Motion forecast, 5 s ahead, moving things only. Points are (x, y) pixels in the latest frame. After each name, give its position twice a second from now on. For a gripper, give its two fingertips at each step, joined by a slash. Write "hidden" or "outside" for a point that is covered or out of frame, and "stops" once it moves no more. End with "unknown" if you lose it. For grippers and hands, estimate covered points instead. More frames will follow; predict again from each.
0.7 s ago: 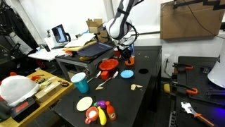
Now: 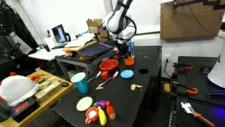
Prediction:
small orange bowl: (129, 61) (129, 61) (129, 61) (130, 61) (130, 61) (129, 60) (127, 58) (125, 57) (125, 57) stops
gripper: (127, 58)/(126, 59) (130, 57)/(128, 60) (132, 56)/(127, 63) (130, 57)/(126, 63) (130, 61)/(128, 65) (128, 63)/(127, 64) (125, 61)/(124, 61) (123, 60)/(123, 60) (122, 61)/(122, 61) (124, 62)/(124, 62) (124, 61)/(123, 62)

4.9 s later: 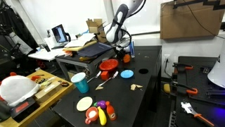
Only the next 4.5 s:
gripper: (124, 62)/(123, 62) (125, 60)/(122, 63) (126, 58)/(120, 63) (126, 57)/(120, 62) (126, 53)/(120, 58) (127, 48)/(120, 53) (128, 44)/(121, 49) (126, 41)/(120, 47) (123, 40)/(118, 46) (124, 38)/(118, 44)

